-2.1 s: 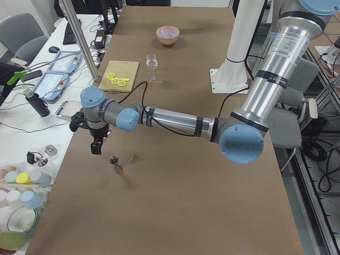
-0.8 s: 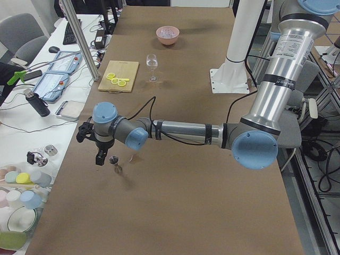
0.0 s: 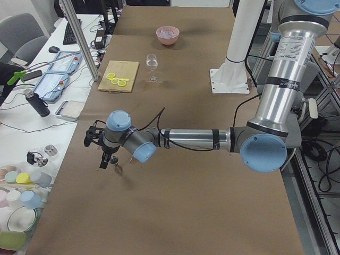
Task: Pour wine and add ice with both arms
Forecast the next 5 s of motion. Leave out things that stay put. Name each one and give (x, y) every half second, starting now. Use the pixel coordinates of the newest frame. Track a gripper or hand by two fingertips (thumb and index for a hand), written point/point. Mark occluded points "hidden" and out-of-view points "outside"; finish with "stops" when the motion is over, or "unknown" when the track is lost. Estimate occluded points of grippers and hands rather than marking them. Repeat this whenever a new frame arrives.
robot's left gripper: (103, 166)/(109, 150) (106, 164)/(111, 149) (108, 167)/(114, 152) (109, 169)/(115, 155) (111, 167)/(117, 154) (113, 168)/(119, 155) (114, 172)/(120, 159) (116, 171)/(121, 157) (115, 170)/(120, 156) (115, 171)/(120, 159) (115, 171)/(120, 160)
robot's right gripper: (168, 5)/(169, 0) (166, 11)/(167, 6) (163, 18)/(165, 13) (161, 23)/(163, 18) (161, 28)/(162, 22) (161, 30)/(163, 25) (161, 32)/(162, 26) (161, 34)/(162, 28) (162, 35)/(163, 30) stops

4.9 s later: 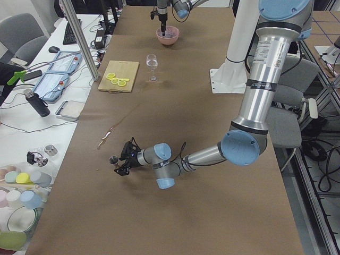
steel jigger: (116, 165) (116, 165) (116, 165) (116, 165) (116, 165) (116, 165) (116, 165) (116, 165) (115, 164) (111, 154) (107, 143)
clear ice cube: (164, 35) (164, 35) (164, 35) (164, 35) (163, 34) (163, 33) (163, 31) (164, 27) stops
robot's left gripper: (115, 171)/(120, 160) (115, 170)/(119, 161) (116, 171)/(119, 162) (115, 170)/(119, 162) (115, 169)/(118, 162) (115, 169)/(117, 163) (114, 169)/(116, 163) (114, 169)/(116, 164) (114, 168)/(115, 164) (111, 164)/(112, 160) (104, 153)/(105, 150)
robot's right gripper: (164, 36)/(165, 31) (164, 37)/(164, 33) (164, 37)/(164, 33) (164, 37)/(164, 34) (164, 36)/(164, 35) (164, 36)/(164, 35) (164, 32)/(164, 31) (164, 28)/(164, 27) (163, 27)/(164, 25) stops

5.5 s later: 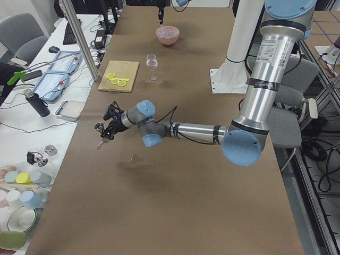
steel jigger: (103, 133) (108, 111) (112, 88) (123, 77) (134, 68) (144, 61) (145, 57) (146, 54) (145, 54) (145, 57) (144, 58)
robot's left gripper: (102, 137)/(103, 133) (105, 109)/(106, 106) (110, 88)/(112, 86) (126, 76)/(127, 75) (138, 70)/(140, 69) (143, 64)/(144, 63) (144, 60)/(146, 60) (144, 57)/(146, 57) (144, 55)/(145, 56) (144, 58)/(145, 59) (143, 62)/(144, 63)

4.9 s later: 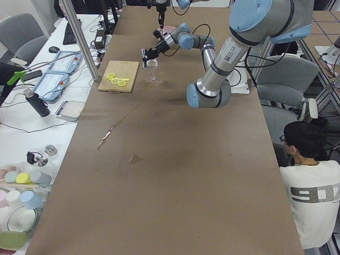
steel jigger: (144, 58) (145, 58) (146, 58) (148, 59) (149, 60) (149, 60) (149, 58) (150, 54) (152, 50) (146, 56) (139, 83)
robot's left gripper: (143, 61)/(144, 62) (142, 62)/(143, 62) (144, 60)/(145, 61) (147, 61)/(148, 62) (147, 63)/(148, 64) (147, 63)/(148, 65) (148, 61)/(149, 63) (148, 57)/(149, 58) (151, 52)/(152, 53) (145, 59)/(146, 59) (129, 83)/(130, 82)

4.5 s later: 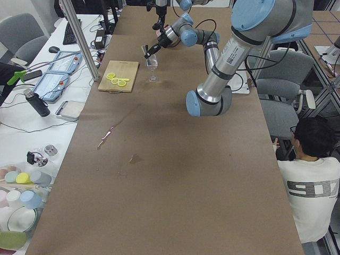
steel jigger: (147, 55) (139, 82) (131, 108) (124, 131) (121, 137) (118, 143) (118, 153) (120, 155) (123, 153) (127, 154) (129, 155)
clear ice cube: hidden hidden hidden (148, 41) (149, 47) (149, 52) (150, 53) (150, 55) (149, 56) (151, 63) (152, 65)
robot's left gripper: (145, 58)/(146, 58) (129, 82)/(130, 81) (124, 110)/(125, 108) (125, 136)/(125, 133) (121, 140)/(122, 137) (118, 146)/(119, 143) (118, 158)/(119, 155) (116, 160)/(117, 157) (121, 157)/(122, 153) (126, 157)/(127, 154) (127, 159)/(128, 156)
robot's right gripper: (161, 33)/(162, 32) (158, 34)/(158, 33) (150, 37)/(152, 36) (148, 41)/(149, 40) (148, 47)/(149, 45) (148, 51)/(149, 50) (150, 53)/(151, 52) (149, 56)/(151, 54) (149, 57)/(150, 55) (147, 57)/(151, 52) (142, 49)/(147, 43)

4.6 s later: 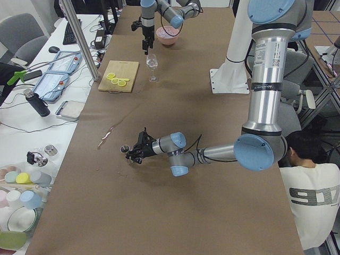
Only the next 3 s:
hand on the left: outside outside (291, 171)/(285, 169) (305, 176)/(300, 178) (317, 181)/(313, 185) outside outside
hand on the right: outside outside (293, 167)/(291, 164) (307, 166)/(305, 163) (319, 165)/(318, 161) outside outside
robot's left gripper: (127, 158)/(127, 154) (128, 159)/(128, 156) (128, 159)/(129, 155) (128, 161)/(130, 153) (131, 166)/(134, 153) (141, 173)/(144, 159) (154, 176)/(157, 161)
robot's right gripper: (146, 56)/(151, 50) (141, 47)/(145, 41) (139, 35)/(141, 29) (141, 21)/(142, 16) (149, 13)/(149, 9) (159, 7)/(158, 2) (166, 4)/(165, 0)

